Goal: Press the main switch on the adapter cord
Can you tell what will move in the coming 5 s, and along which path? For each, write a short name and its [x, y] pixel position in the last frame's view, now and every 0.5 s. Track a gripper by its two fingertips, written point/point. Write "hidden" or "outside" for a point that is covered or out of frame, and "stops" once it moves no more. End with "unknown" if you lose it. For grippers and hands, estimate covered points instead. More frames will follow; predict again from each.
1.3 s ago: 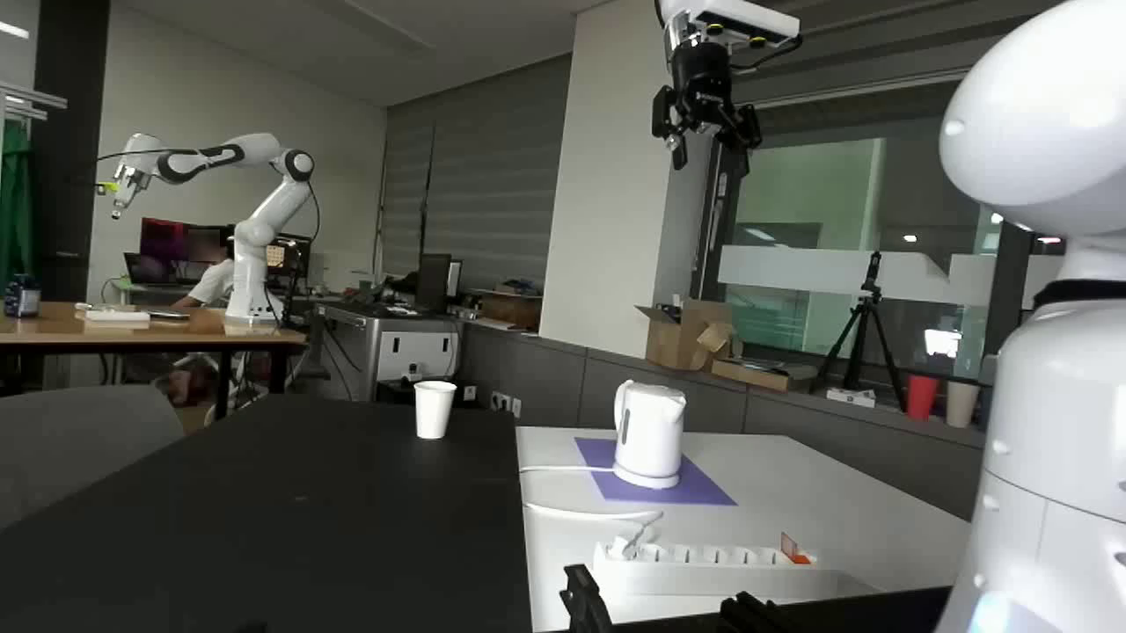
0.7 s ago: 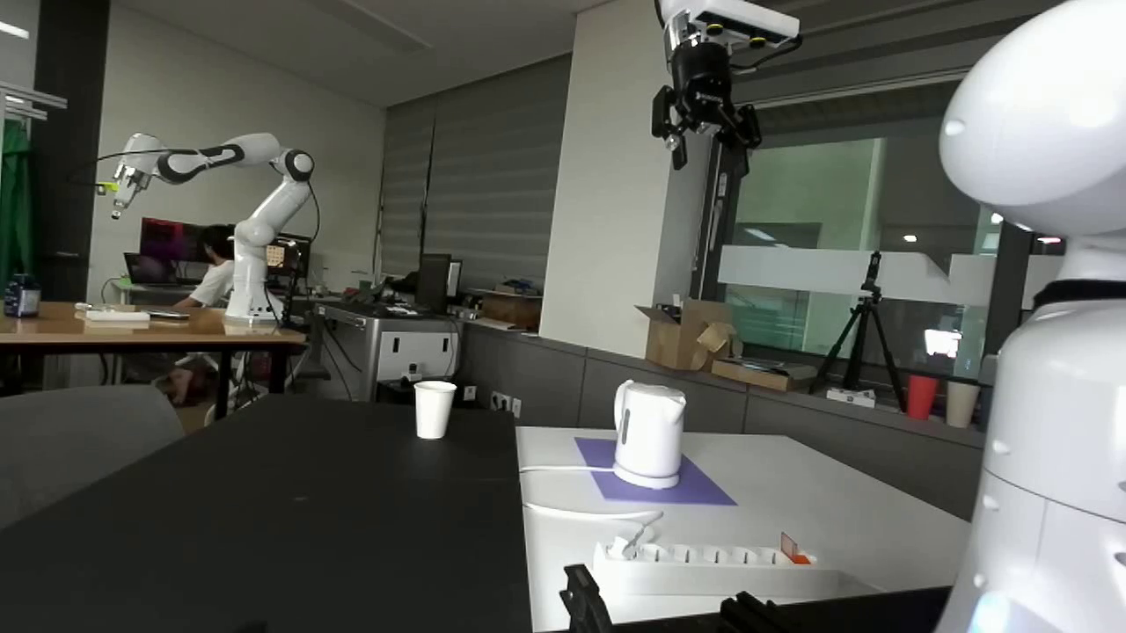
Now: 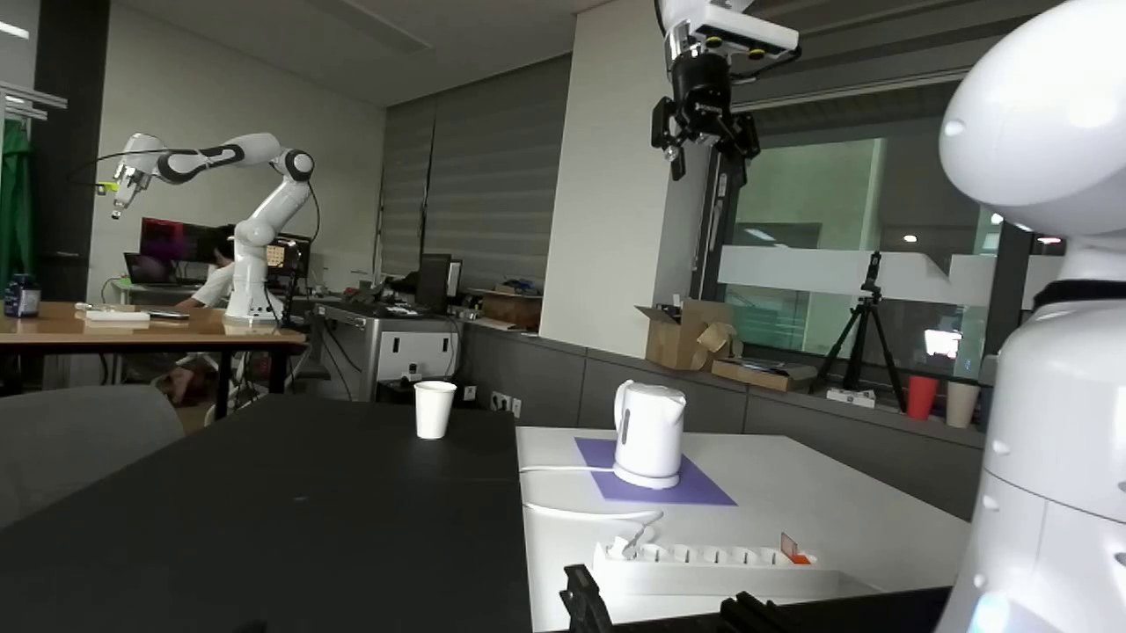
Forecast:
gripper: [736, 187]/[681, 178] [753, 259]/[708, 257] [780, 311]/[762, 312] [813, 358]/[813, 358] [842, 385]/[841, 385] [842, 385]/[841, 385] [829, 415]/[828, 415] [810, 453]/[810, 453] [807, 504]/[806, 504] [821, 547]/[821, 547] [827, 553]/[826, 553]

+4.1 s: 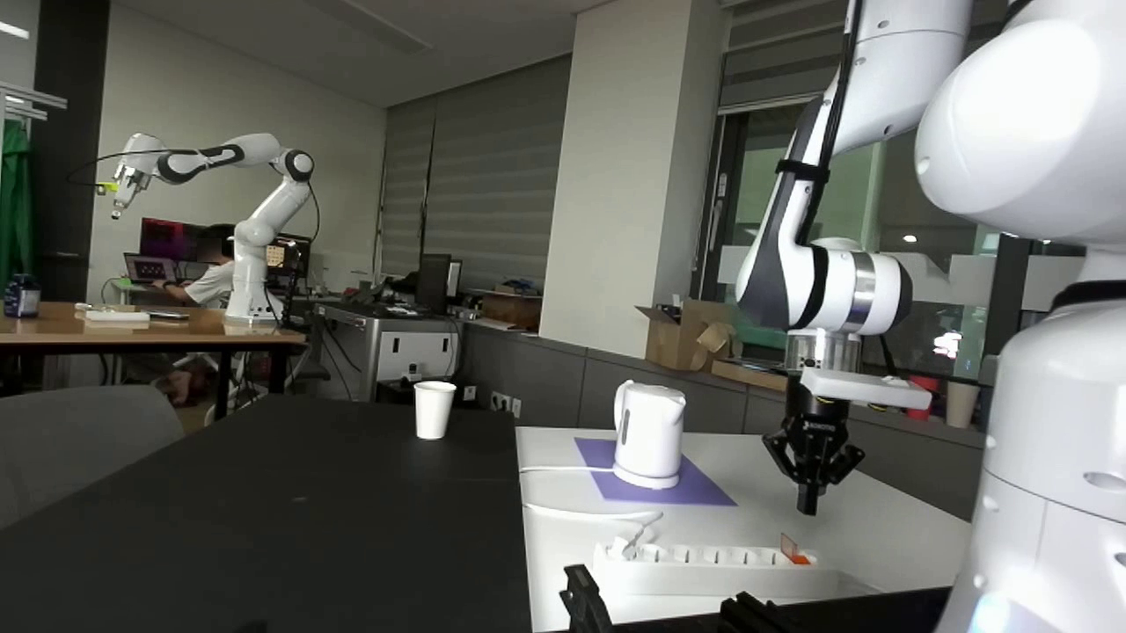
gripper: [807, 511]/[806, 511] [826, 551]/[825, 551] [827, 553]/[826, 553] [825, 562]/[825, 562] [817, 562]/[816, 562] [805, 557]/[804, 557] [805, 558]/[804, 558] [808, 558]/[808, 558] [812, 557]/[811, 557] [806, 556]/[806, 556] [796, 543]/[795, 543]

